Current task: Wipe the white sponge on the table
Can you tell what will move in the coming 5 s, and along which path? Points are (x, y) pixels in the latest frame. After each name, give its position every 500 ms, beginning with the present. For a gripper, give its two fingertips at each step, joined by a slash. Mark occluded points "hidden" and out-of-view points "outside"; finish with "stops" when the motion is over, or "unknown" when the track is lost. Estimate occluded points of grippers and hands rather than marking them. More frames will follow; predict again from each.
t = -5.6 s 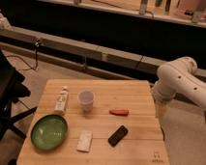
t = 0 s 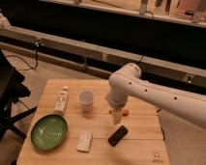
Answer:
robot's right gripper: (116, 122)/(108, 100) (112, 124)/(103, 102) (109, 126)/(100, 104) (107, 128)/(97, 105) (105, 129)/(95, 107) (104, 130)/(92, 109) (102, 133)/(90, 111) (101, 135)/(89, 114) (99, 137)/(86, 117) (98, 140)/(84, 121) (96, 148)/(81, 130)

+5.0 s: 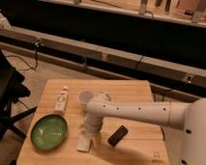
white sponge: (85, 142) (86, 141) (86, 141) (87, 141) (88, 141) (89, 141) (90, 141) (91, 140) (92, 133) (87, 133) (81, 132)
robot's right gripper: (96, 148)/(81, 130) (92, 148)/(81, 136) (88, 142)/(87, 140) (89, 139)/(88, 138) (91, 138)/(90, 137) (91, 137)/(90, 136) (91, 136)/(90, 135) (93, 134)/(92, 133) (93, 129)/(92, 128) (86, 127)/(85, 126) (81, 130)/(80, 129)

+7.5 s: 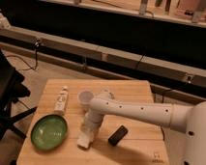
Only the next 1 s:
white sponge: (86, 138) (83, 136) (83, 143)
robot's right gripper: (87, 134)/(86, 133) (82, 134)/(81, 133) (85, 140)/(84, 139)

